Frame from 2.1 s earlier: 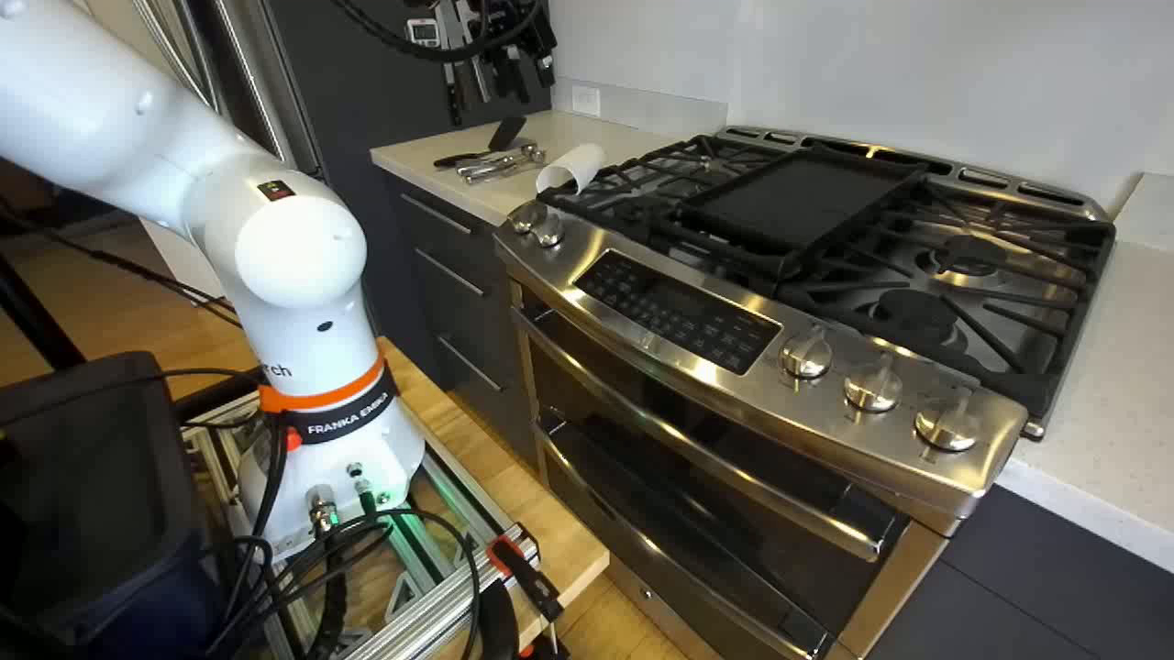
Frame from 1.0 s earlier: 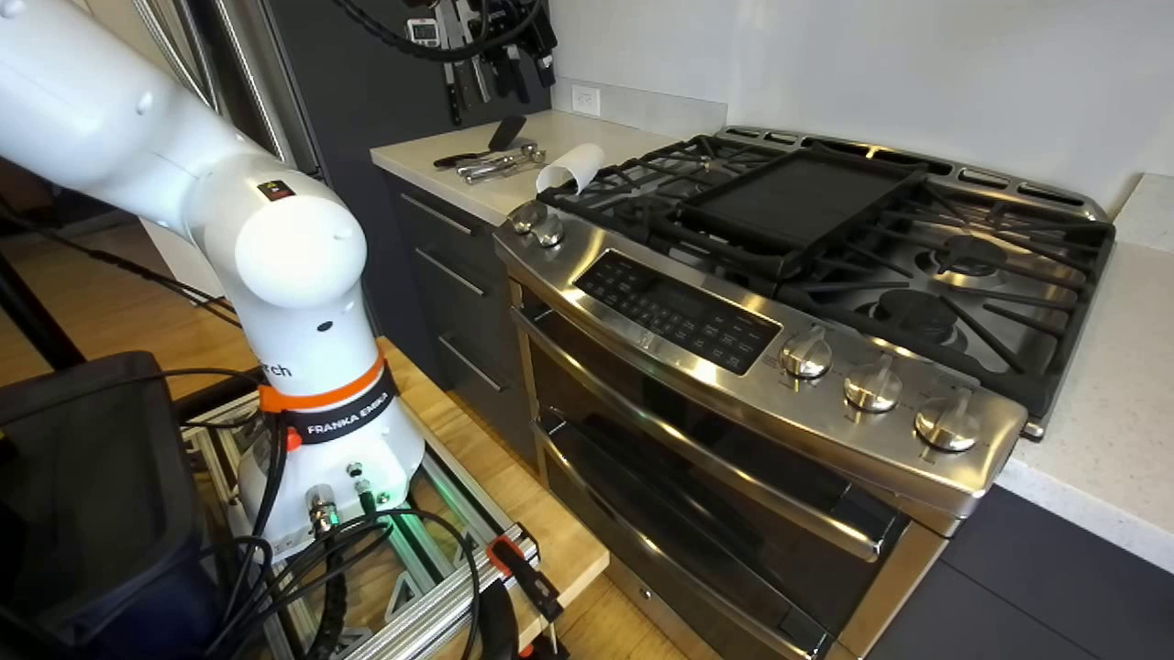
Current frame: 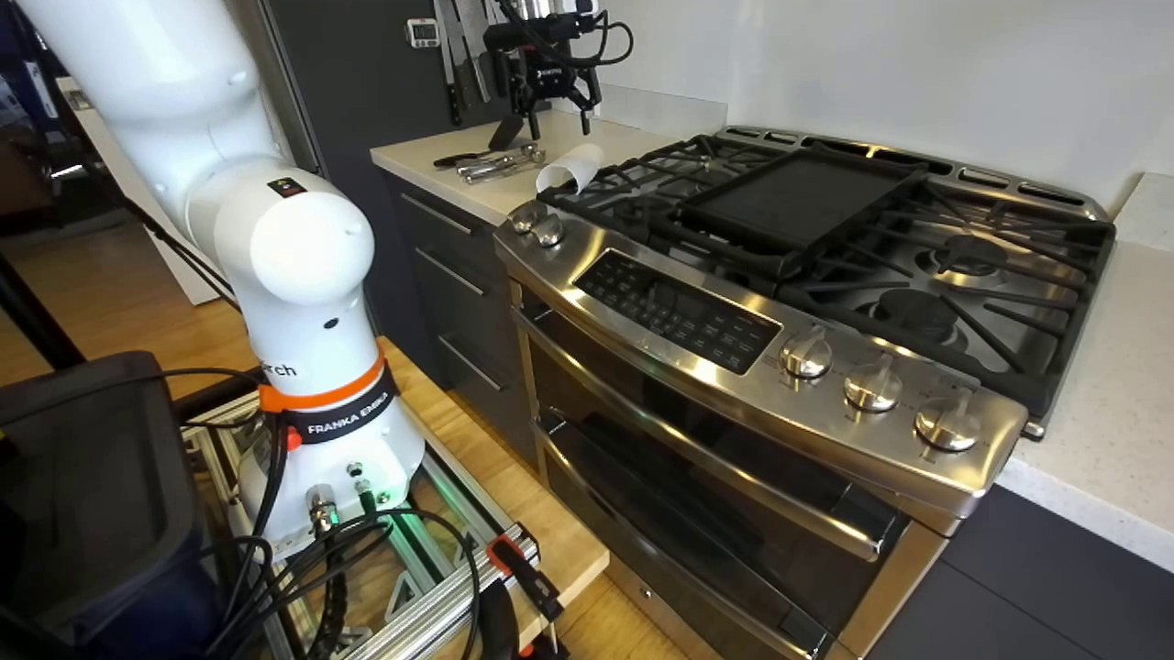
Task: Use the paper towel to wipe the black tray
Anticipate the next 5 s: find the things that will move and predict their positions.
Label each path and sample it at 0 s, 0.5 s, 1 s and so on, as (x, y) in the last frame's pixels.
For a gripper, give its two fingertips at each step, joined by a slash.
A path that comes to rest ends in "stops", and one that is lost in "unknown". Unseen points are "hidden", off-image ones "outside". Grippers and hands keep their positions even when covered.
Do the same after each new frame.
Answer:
white paper towel: (570, 170) (570, 170) (570, 171) (570, 172) (570, 171) (570, 170) (570, 171) (569, 173) (567, 171) (567, 142) (595, 84)
gripper: (587, 132)/(540, 138) (594, 141)/(548, 147) (590, 154)/(564, 156) (578, 159)/(578, 159) (577, 154)/(576, 154) (583, 140)/(561, 142) (603, 143)/(560, 146) (597, 167)/(565, 168) (583, 170)/(576, 170) (577, 132)/(576, 132) (600, 69)/(599, 69)

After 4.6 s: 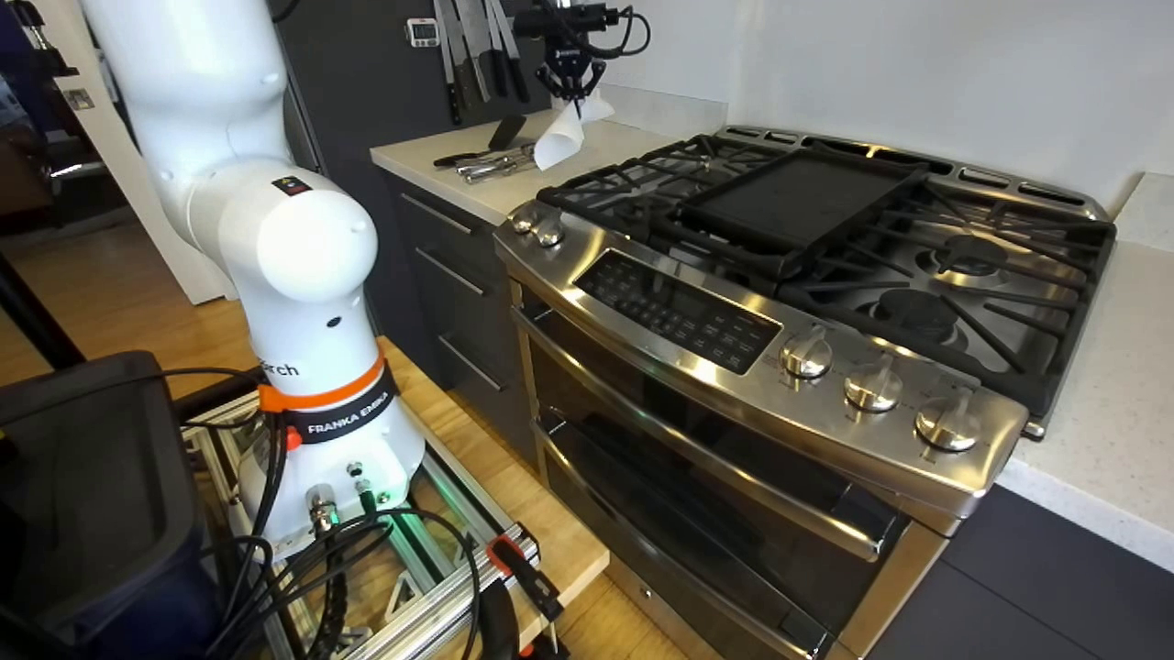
white paper towel: (569, 128) (601, 73) (647, 67) (691, 64) (750, 64) (779, 123) (802, 176) (792, 191) stops
gripper: (579, 117)/(578, 118) (609, 61)/(608, 61) (680, 51)/(679, 51) (696, 54)/(695, 54) (753, 57)/(752, 57) (791, 111)/(790, 111) (812, 171)/(811, 170) (802, 191)/(801, 191) (792, 196)/(791, 196) (788, 199)/(785, 198) (802, 203)/(775, 189)

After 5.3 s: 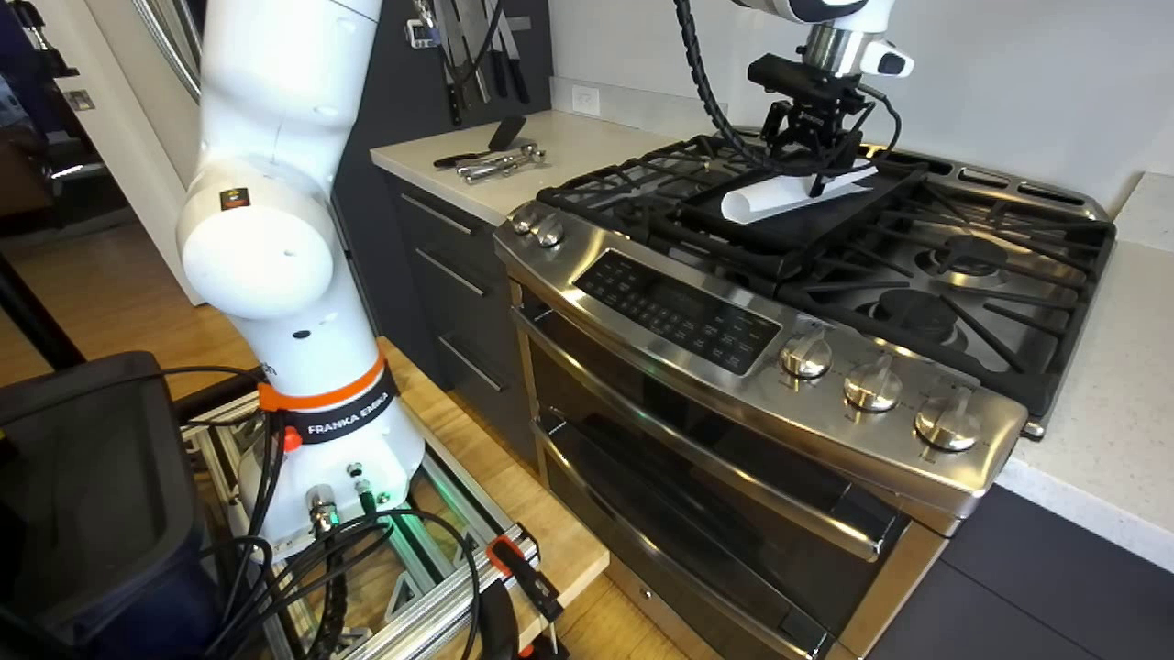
white paper towel: (792, 193) (777, 184) (772, 182) (772, 183) (772, 185) (772, 190) (782, 190) (789, 183) (798, 179) (821, 172) (817, 173)
gripper: (814, 196)/(772, 175) (821, 175)/(777, 153) (818, 167)/(778, 146) (801, 170)/(785, 161) (789, 182)/(786, 180) (799, 199)/(783, 191) (811, 198)/(778, 188) (795, 192)/(787, 190) (802, 185)/(801, 185) (827, 174)/(826, 174) (827, 175)/(826, 175)

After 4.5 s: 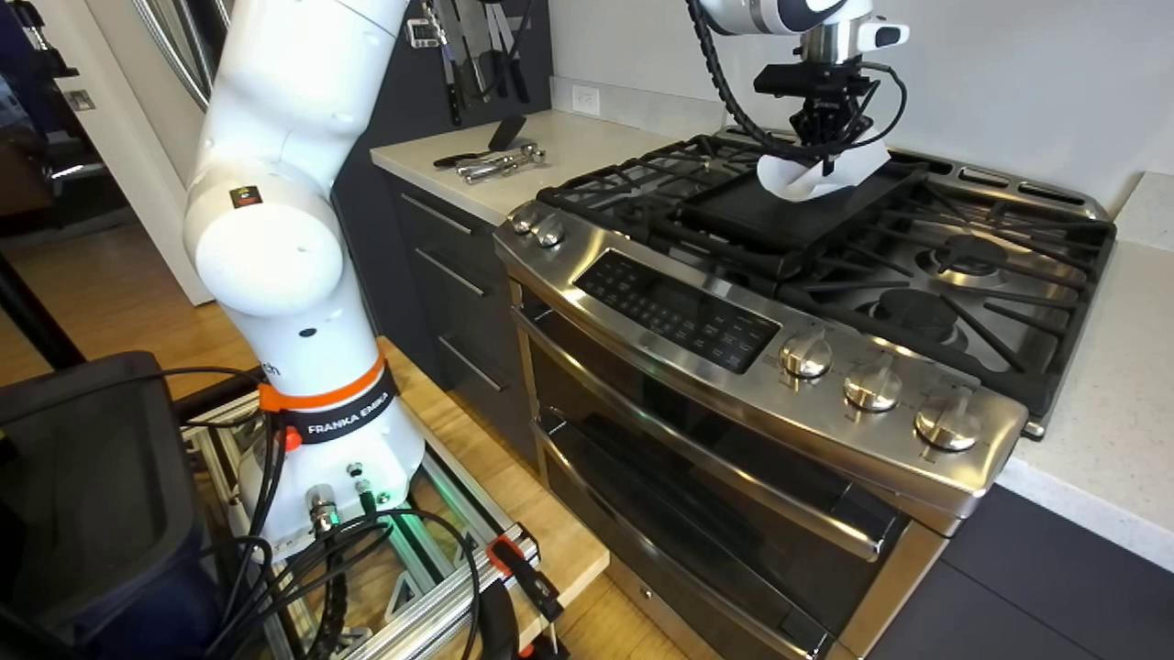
white paper towel: (822, 172) (817, 173) (813, 174) (799, 172) (796, 175) (817, 187) (840, 193) (850, 184) (838, 176) (813, 172) (808, 177)
gripper: (827, 174)/(827, 174) (827, 175)/(826, 175) (816, 181)/(815, 181) (798, 179)/(797, 179) (783, 181)/(782, 181) (809, 196)/(808, 195) (856, 206)/(855, 206) (854, 191)/(853, 191) (829, 175)/(828, 175) (793, 172)/(793, 172) (791, 182)/(790, 182)

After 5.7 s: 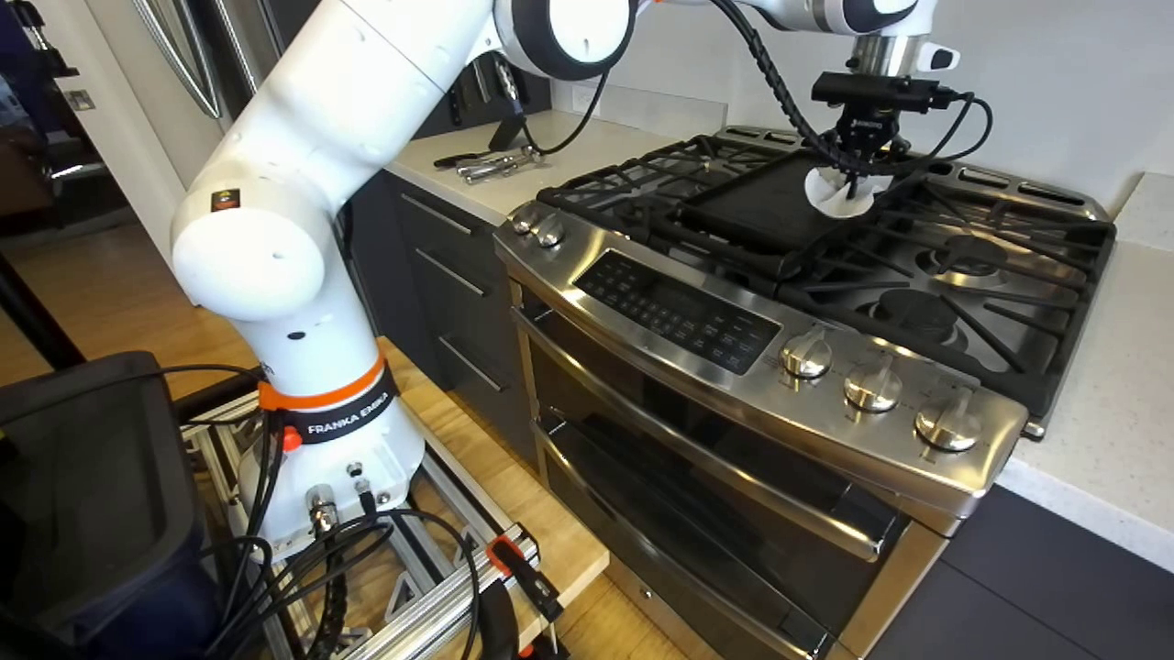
white paper towel: (848, 189) (864, 179) (862, 173) (830, 165) (801, 169) (785, 175) (796, 184) (830, 193) (846, 189) (844, 181) (828, 178)
gripper: (850, 198)/(850, 197) (877, 188)/(876, 188) (847, 173)/(846, 173) (805, 168)/(804, 168) (780, 174)/(779, 174) (765, 184)/(764, 184) (781, 199)/(780, 198) (848, 213)/(847, 213) (867, 203)/(866, 203) (839, 189)/(838, 189) (818, 184)/(817, 184)

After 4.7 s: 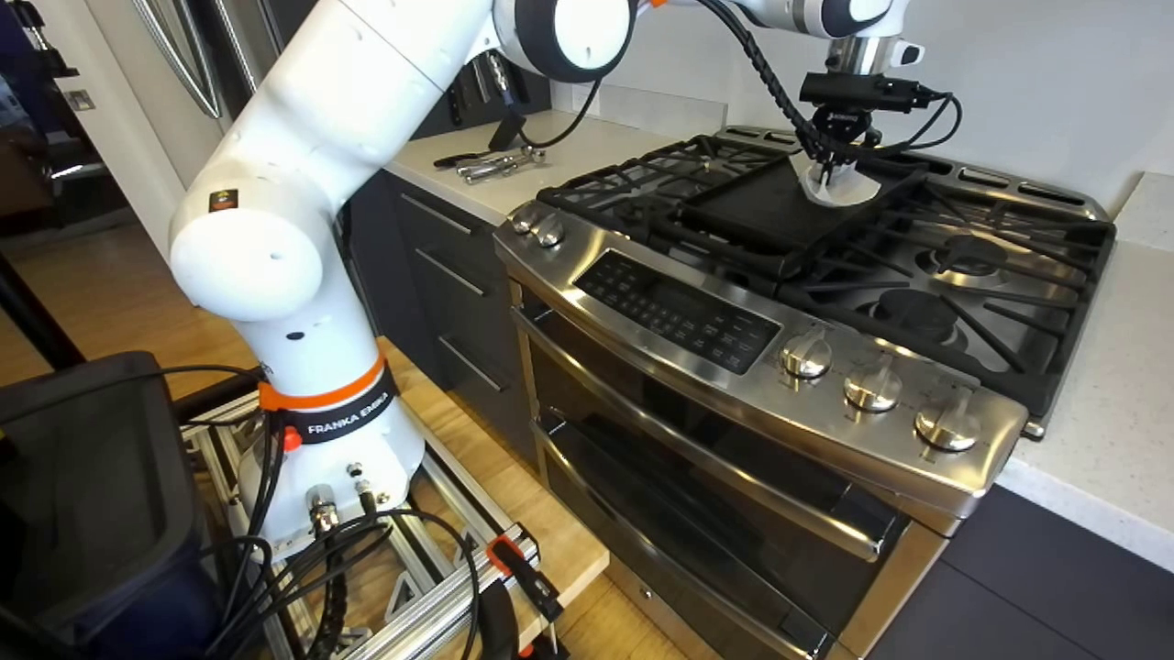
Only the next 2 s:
white paper towel: (833, 178) (824, 177) (803, 162) (803, 155) (800, 178)
gripper: (825, 185)/(824, 185) (817, 183)/(816, 183) (782, 180)/(781, 179) (800, 162)/(794, 161) (826, 167)/(788, 158)

